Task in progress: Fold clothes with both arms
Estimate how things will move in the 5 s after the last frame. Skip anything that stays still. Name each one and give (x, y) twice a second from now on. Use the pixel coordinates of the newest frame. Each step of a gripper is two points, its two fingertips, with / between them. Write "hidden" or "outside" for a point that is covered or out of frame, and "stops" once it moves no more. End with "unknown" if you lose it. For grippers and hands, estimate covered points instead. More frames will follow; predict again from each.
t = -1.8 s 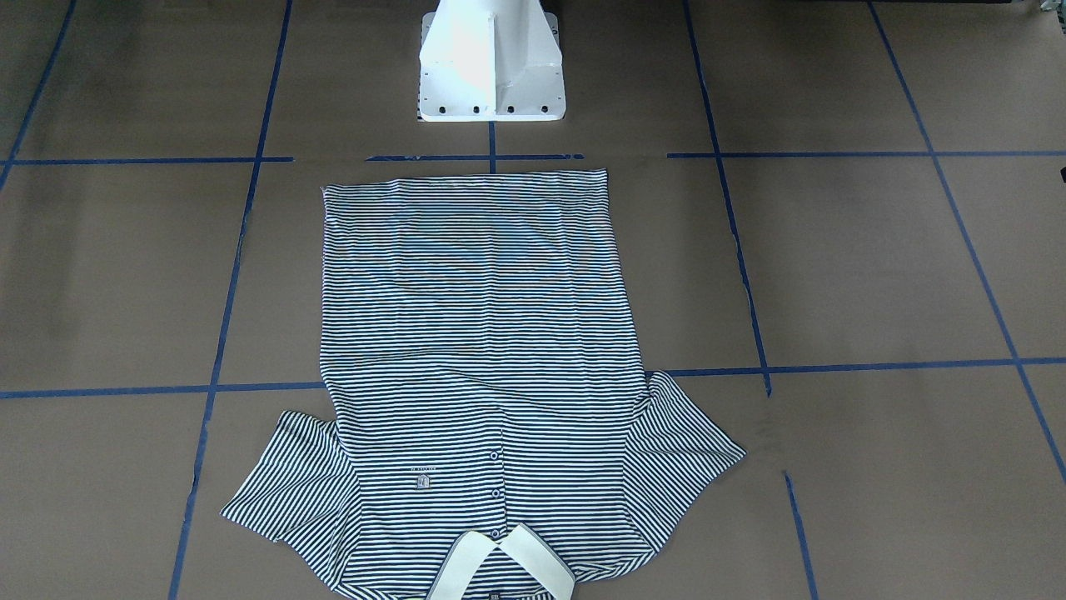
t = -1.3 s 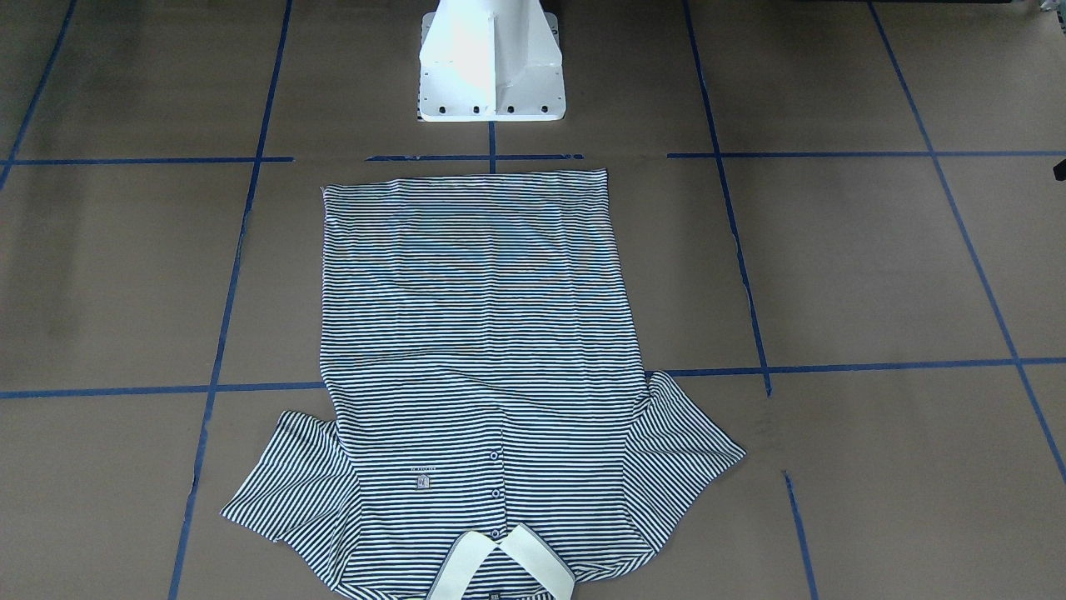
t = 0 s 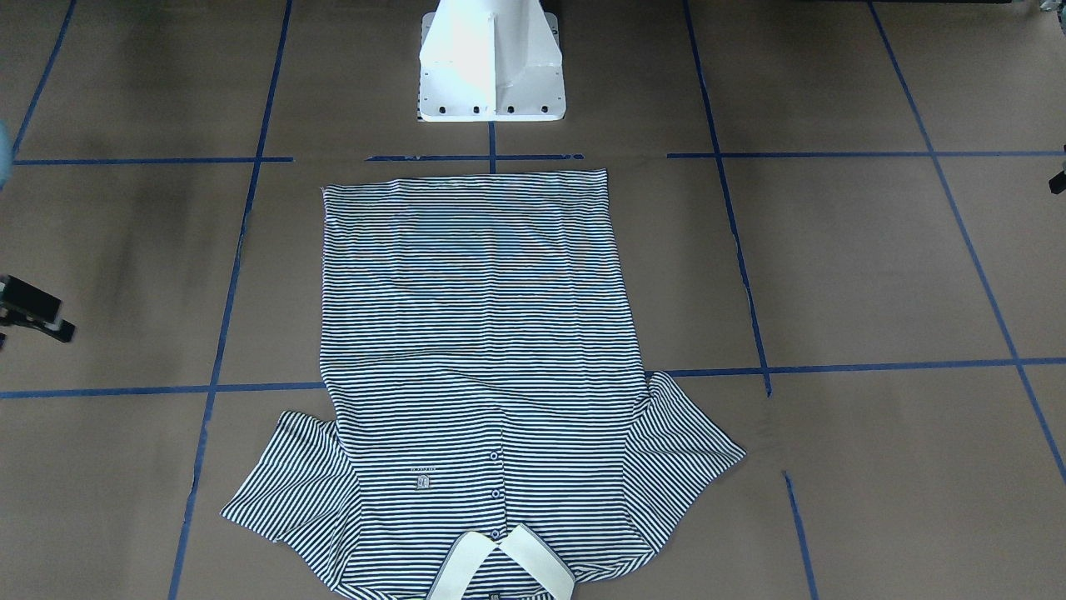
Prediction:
robot's right gripper: (68, 335)/(4, 344) (254, 449)/(198, 440) (263, 500)/(216, 483) (255, 519)/(213, 502) (251, 522)/(214, 506) (245, 520)/(221, 510) (234, 514)/(234, 514) (282, 491)/(282, 491) (371, 481)/(371, 481) (390, 502)/(390, 502) (402, 501)/(400, 500)

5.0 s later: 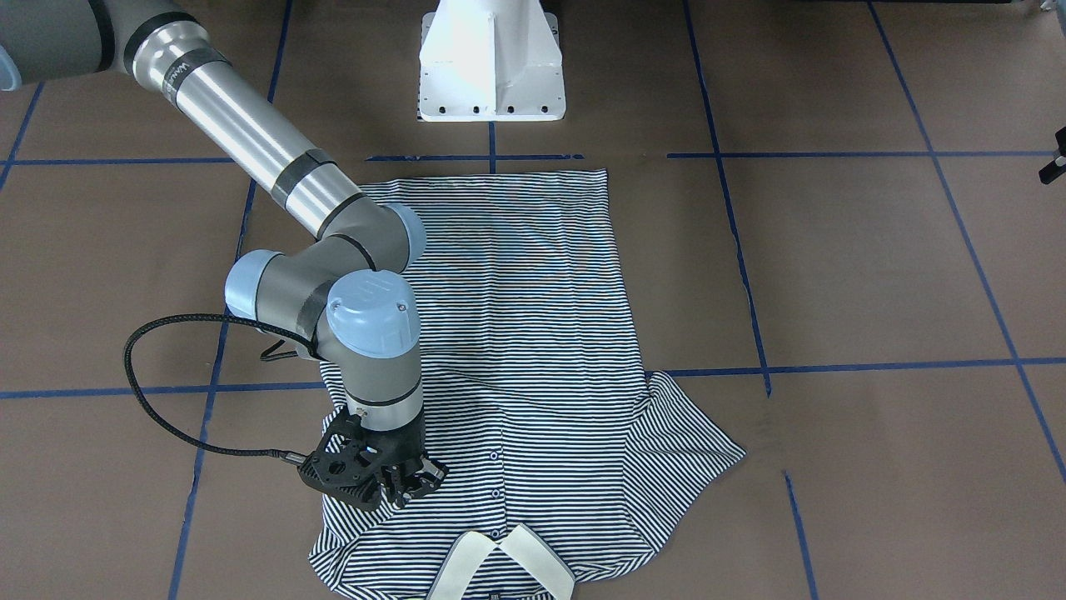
robot's left gripper: outside/(1048, 184) (1060, 213)/(1002, 188) (889, 290)/(834, 280) (807, 396)/(754, 388) (781, 454)/(736, 447) (760, 460)/(722, 453) (739, 463)/(729, 461) (701, 459)/(700, 459) (611, 455)/(611, 455) (608, 469)/(607, 469) (599, 443)/(569, 441)
robot's right gripper: (403, 501)/(400, 500) (430, 504)/(391, 487) (402, 479)/(341, 456) (316, 431)/(260, 413) (292, 408)/(238, 392) (297, 405)/(243, 389) (300, 404)/(245, 389) (300, 404)/(246, 388) (305, 400)/(251, 385) (302, 409)/(247, 395) (323, 380)/(270, 364)

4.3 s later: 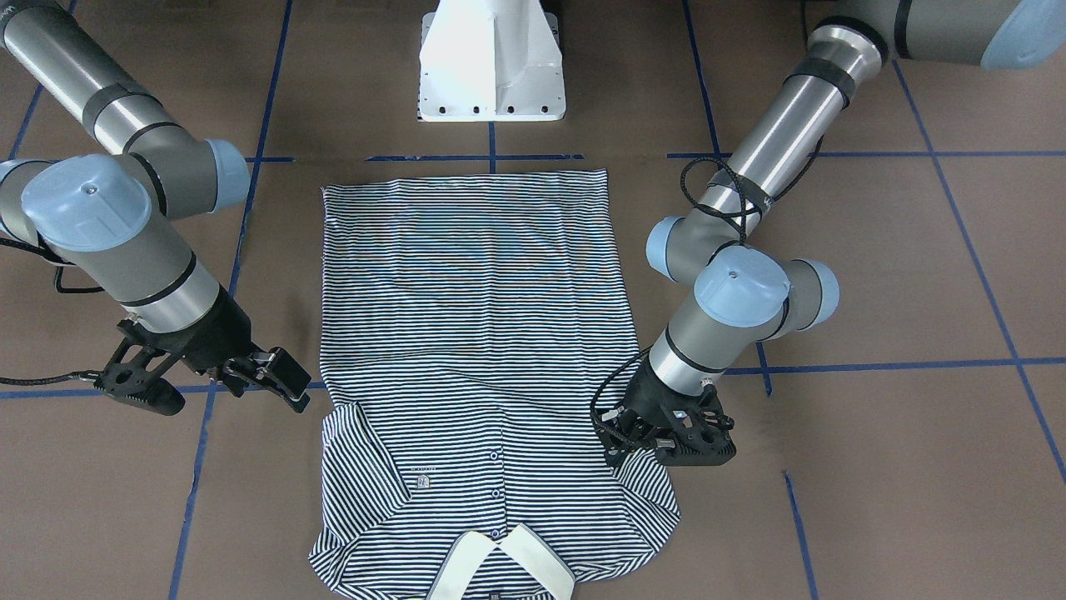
robot's left gripper: (606, 467)/(605, 467) (600, 463)/(589, 463) (592, 385)/(549, 380) (617, 314)/(579, 305) (620, 305)/(581, 298) (619, 304)/(580, 298) (619, 305)/(580, 298) (620, 305)/(581, 298) (618, 293)/(580, 287) (629, 226)/(593, 222) (615, 194)/(585, 195)
robot's right gripper: (304, 406)/(248, 392) (311, 397)/(256, 382) (342, 314)/(294, 299) (366, 233)/(326, 215) (342, 209)/(308, 191) (344, 203)/(314, 186) (343, 204)/(315, 188) (332, 198)/(327, 195) (335, 188)/(334, 187) (328, 168)/(327, 168) (328, 166)/(327, 165)

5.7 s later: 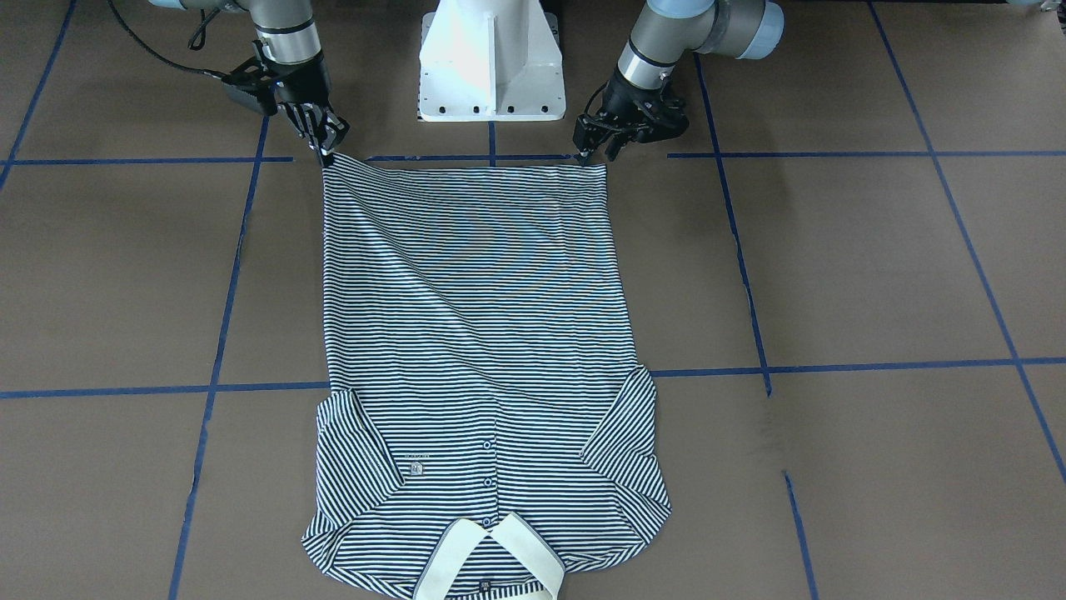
robot's left gripper: (606, 164)/(579, 169) (606, 164)/(582, 169) (603, 167)/(586, 170) (595, 168)/(595, 168) (601, 147)/(600, 147) (594, 77)/(594, 77) (598, 111)/(598, 111) (637, 253)/(637, 253) (670, 344)/(670, 344) (673, 383)/(672, 383) (669, 393)/(669, 393)
robot's right gripper: (329, 166)/(328, 165) (327, 166)/(327, 166) (327, 166)/(326, 166) (328, 166)/(327, 166) (331, 157)/(330, 156) (326, 127)/(325, 127) (332, 143)/(331, 143) (332, 262)/(331, 262) (333, 381)/(332, 381) (347, 458)/(346, 457) (339, 487)/(338, 487)

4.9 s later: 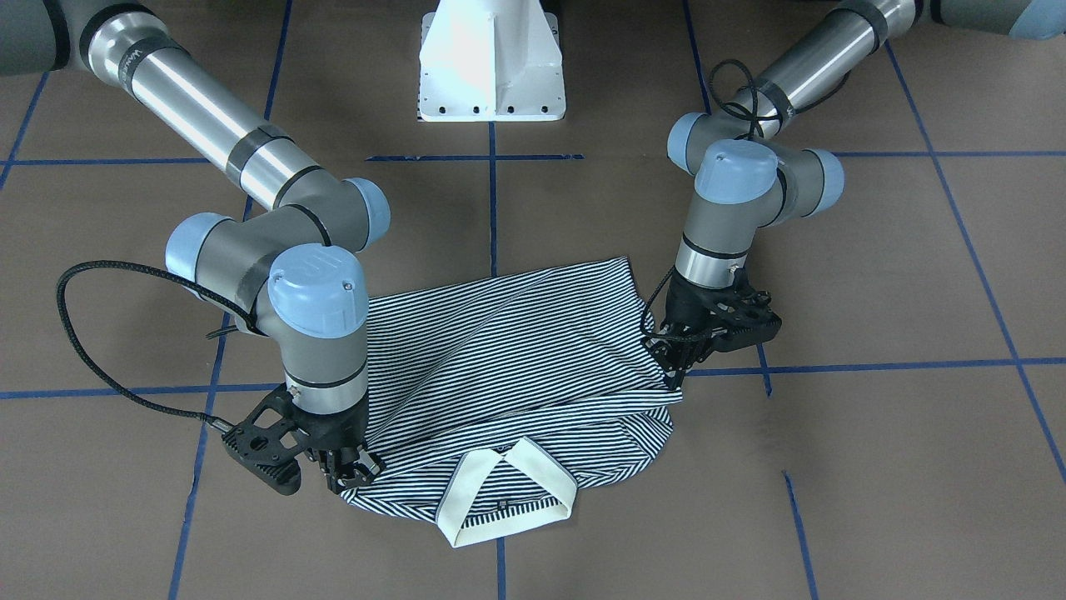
striped polo shirt with white collar: (498, 395) (498, 395) (498, 395) (498, 395) (498, 395) (498, 395) (498, 395) (498, 395) (498, 395) (474, 355) (438, 293)
robot's left gripper: (671, 392)/(670, 392) (668, 396)/(667, 396) (673, 401)/(661, 404) (688, 410)/(672, 414) (711, 415)/(695, 420) (713, 412)/(696, 417) (714, 411)/(696, 416) (715, 412)/(697, 417) (722, 409)/(704, 415) (725, 406)/(707, 412) (713, 402)/(696, 407)
robot's right gripper: (341, 487)/(340, 486) (341, 484)/(340, 484) (338, 481)/(333, 477) (335, 480)/(314, 466) (324, 440)/(300, 424) (339, 362)/(316, 346) (351, 326)/(326, 310) (350, 322)/(326, 307) (341, 317)/(338, 315) (330, 277)/(328, 277) (333, 130)/(332, 130)

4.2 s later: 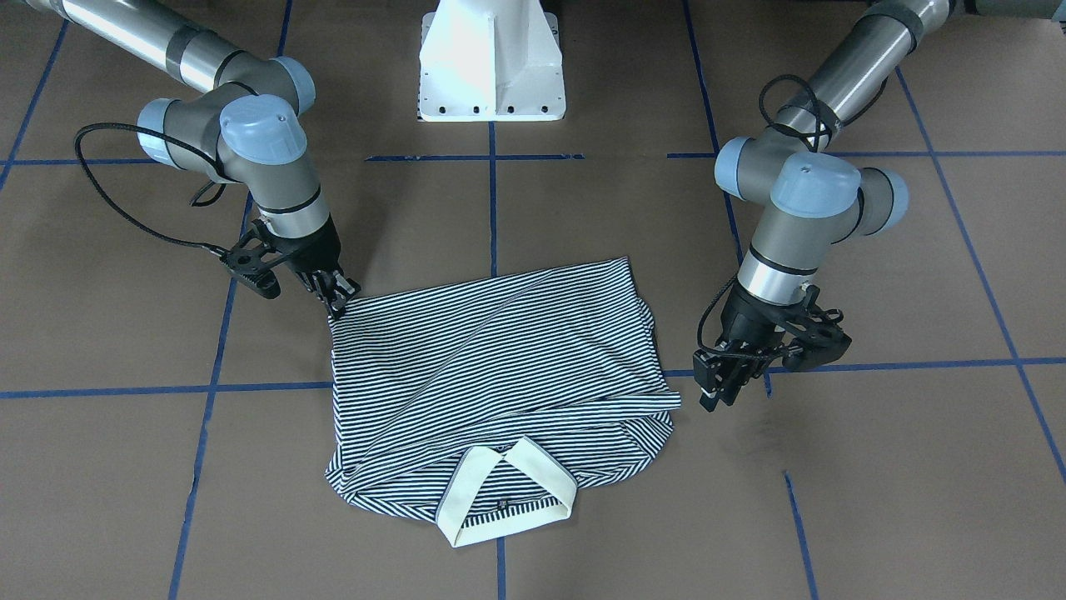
striped polo shirt with white collar: (498, 395) (461, 333) (425, 271) (406, 240) (406, 240) (406, 240) (406, 240) (408, 241) (410, 241) (430, 259) (482, 306)
robot's left gripper: (725, 408)/(707, 414) (723, 405)/(704, 411) (700, 394)/(683, 398) (631, 315)/(608, 316) (587, 233)/(563, 236) (586, 214)/(558, 219) (583, 214)/(559, 218) (577, 217)/(566, 219) (576, 224)/(574, 225) (596, 248)/(595, 249) (632, 357)/(631, 358)
robot's right gripper: (341, 314)/(340, 314) (322, 227)/(321, 226) (339, 95)/(338, 94) (352, 81)/(330, 72) (349, 125)/(305, 103) (347, 142)/(304, 119) (344, 147)/(301, 124) (341, 150)/(298, 127) (339, 151)/(297, 128) stops

